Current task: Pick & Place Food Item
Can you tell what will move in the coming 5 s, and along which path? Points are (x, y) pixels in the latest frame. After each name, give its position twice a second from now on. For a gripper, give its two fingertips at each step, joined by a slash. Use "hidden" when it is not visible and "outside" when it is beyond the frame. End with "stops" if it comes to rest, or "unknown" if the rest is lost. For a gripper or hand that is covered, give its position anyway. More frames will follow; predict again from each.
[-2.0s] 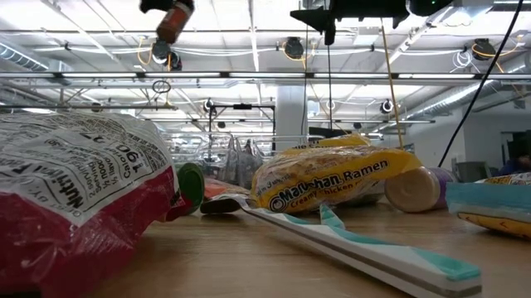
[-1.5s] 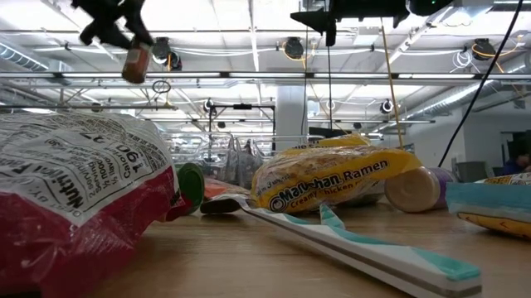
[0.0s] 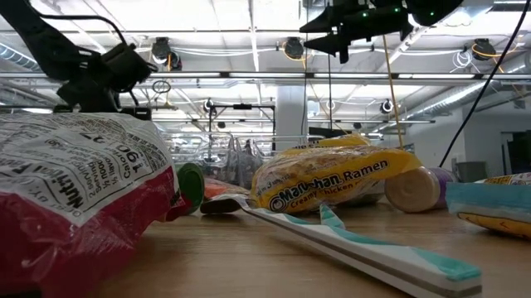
robot's left gripper: (108, 135)/(127, 135) (115, 145)/(134, 144) (114, 146)/(134, 146) (114, 148)/(135, 147) (115, 150)/(136, 149) (115, 150)/(140, 149) (121, 144)/(146, 144) (122, 129)/(146, 130) (127, 85)/(149, 83) (157, 29)/(168, 15) outside
robot's right gripper: (300, 30)/(304, 43) (302, 35)/(306, 48) (302, 36)/(306, 49) (302, 36)/(306, 49) (302, 36)/(306, 49) (302, 36)/(306, 49) (302, 36)/(306, 49) (302, 36)/(306, 49) (301, 30)/(305, 43) (298, 9)/(301, 24) outside

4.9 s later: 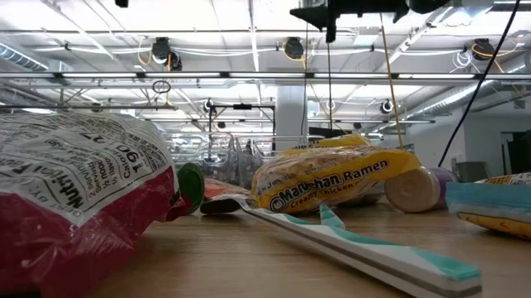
robot's left gripper: outside outside (125, 12)/outside (114, 43)/(100, 24) (145, 83)/(148, 74) (140, 118)/(141, 114) (129, 154)/(126, 155) (130, 172)/(126, 174) (122, 182)/(119, 182) (113, 184)/(113, 181) (163, 140)/(169, 128)
robot's right gripper: outside/(289, 8) outside outside outside/(279, 11) (294, 8)/(291, 26) (300, 14)/(296, 32) stops

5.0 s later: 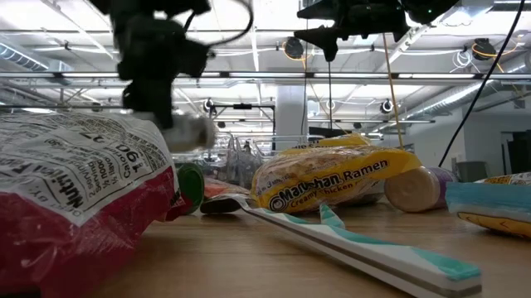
white-labelled spice jar: (172, 133) (243, 49) (256, 0) hidden hidden hidden hidden hidden hidden hidden (299, 7)
robot's left gripper: (163, 140)/(169, 128) (237, 56)/(246, 42) outside outside outside outside outside outside outside outside outside
robot's right gripper: (297, 15)/(295, 33) outside outside outside outside outside outside outside outside outside outside/(286, 18)

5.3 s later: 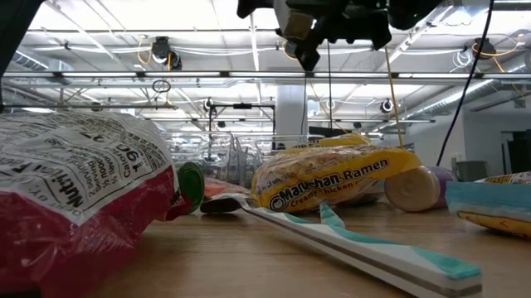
white-labelled spice jar: (293, 14) (290, 12) (287, 10) (286, 12) (280, 16) (252, 17) (211, 17) (156, 27) (146, 73) (141, 117) hidden
robot's left gripper: (285, 5)/outside (278, 9)/outside (284, 2)/outside (283, 17)/outside (283, 12)/outside (271, 15)/outside (206, 16)/(212, 3) (159, 24)/(172, 17) (142, 70)/(159, 69) (136, 106)/(155, 107) (140, 126)/(158, 126)
robot's right gripper: (286, 5)/(278, 27) outside/(270, 15) (280, 1)/(272, 23) outside/(272, 22) (278, 5)/(271, 27) (278, 1)/(268, 34) (279, 13)/(274, 40) (280, 17)/(276, 44) (284, 39)/(281, 66) stops

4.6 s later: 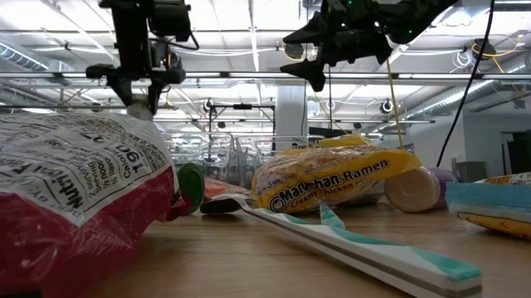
robot's left gripper: (136, 113)/(155, 113) (140, 129)/(158, 129) (139, 142)/(156, 141) (143, 156)/(159, 155) (144, 157)/(161, 157) (144, 157)/(160, 157) (142, 156)/(162, 156) (146, 144)/(165, 143) (165, 117)/(181, 108) (206, 25)/(207, 6) (224, 25)/(227, 7)

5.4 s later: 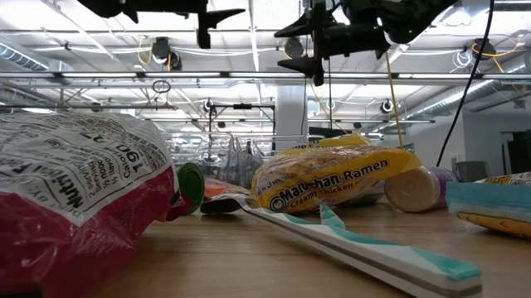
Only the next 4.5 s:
yellow Maruchan ramen packet: (330, 175) (330, 175) (330, 175) (330, 175) (330, 175) (330, 175) (330, 175) (326, 172) (311, 150) (319, 93)
utensil with teal and white handle: (329, 214) (329, 214) (329, 214) (329, 214) (329, 214) (329, 214) (329, 214) (329, 214) (335, 214) (353, 214)
robot's left gripper: (245, 9)/outside outside outside outside outside outside outside outside outside outside
robot's right gripper: (275, 36)/(278, 62) (275, 36)/(278, 62) outside outside (328, 18)/(332, 47) (374, 81)/(389, 109) (376, 124)/(392, 147) (345, 141)/(362, 165) (331, 121)/(332, 123) (313, 39)/(313, 39)

